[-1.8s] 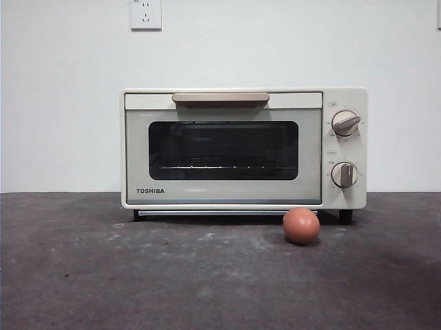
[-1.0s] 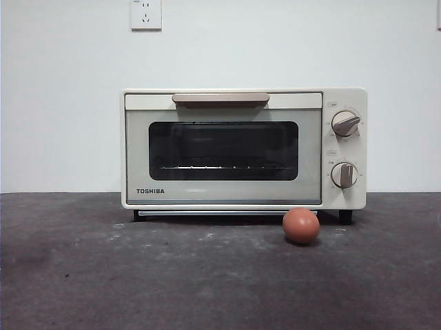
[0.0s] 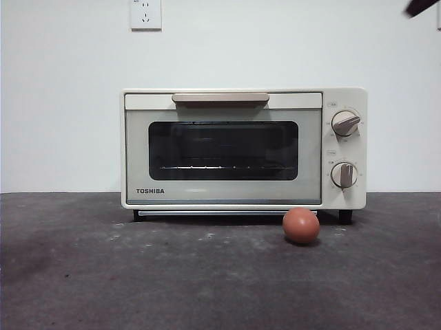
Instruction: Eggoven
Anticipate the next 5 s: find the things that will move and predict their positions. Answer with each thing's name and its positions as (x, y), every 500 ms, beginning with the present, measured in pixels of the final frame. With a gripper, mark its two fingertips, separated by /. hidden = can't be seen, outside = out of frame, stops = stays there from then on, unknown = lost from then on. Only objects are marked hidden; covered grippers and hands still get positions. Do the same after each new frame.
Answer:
brown egg: (301, 225) (301, 225) (301, 225) (301, 225) (303, 225) (322, 140) (363, 56) (390, 17) (394, 12) stops
left gripper: outside outside outside outside outside (68, 31)/(71, 25) (133, 42)/(135, 37) (187, 65)/(189, 61) (199, 86)/(202, 82) (203, 93)/(205, 89) (221, 99)/(224, 95)
right gripper: (362, 0)/(407, 14) (304, 145)/(353, 158) (279, 200)/(326, 206) (277, 229)/(320, 230) (279, 235)/(317, 232) (293, 148)/(335, 148) (329, 65)/(369, 75) (352, 27)/(390, 42) (356, 22)/(393, 39) stops

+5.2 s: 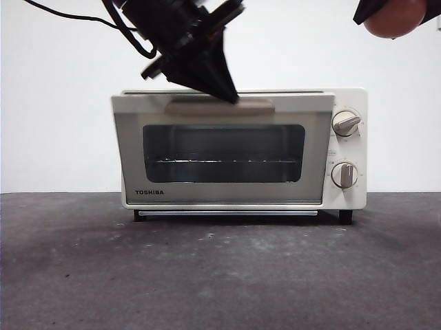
brown egg: (394, 12) (382, 10) (306, 107) (280, 146) (274, 160) (275, 160) (277, 161) (277, 161) (277, 161) (277, 161) (277, 157)
toaster oven door with glass window: (223, 149) (221, 212) (221, 216) (221, 217) (221, 217) (221, 217) (221, 217) (221, 217) (221, 217) (221, 216) (223, 200)
left gripper: (234, 102)/(238, 98) (236, 158)/(241, 154) (136, 27)/(140, 26) (58, 45)/(64, 39) (41, 57)/(49, 50) (41, 56)/(50, 49) (42, 56)/(50, 49) (59, 53)/(65, 47) (76, 164)/(80, 159) (96, 232)/(101, 227) (113, 217)/(117, 212)
right gripper: (356, 22)/(393, 38) (347, 18)/(383, 35) (279, 112)/(316, 117) (258, 152)/(291, 153) (252, 166)/(283, 166) (254, 164)/(285, 164) (256, 153)/(290, 154) (254, 102)/(288, 108) outside outside outside

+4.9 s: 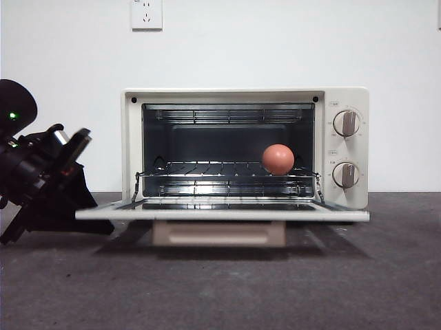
brown egg: (278, 159) (271, 148) (271, 152) stops
toaster oven door with glass window: (223, 213) (224, 149) stops
left gripper: (109, 234)/(113, 228) (130, 155)/(132, 150) (136, 127)/(138, 122) (133, 90)/(135, 85) (110, 53)/(113, 47) (88, 45)/(92, 38) (87, 47)/(91, 41) (67, 30)/(71, 24) (37, 4)/(41, 0) outside outside
right gripper: outside outside outside outside (336, 27)/(363, 40) (331, 62)/(339, 67) (331, 58)/(338, 63) stops

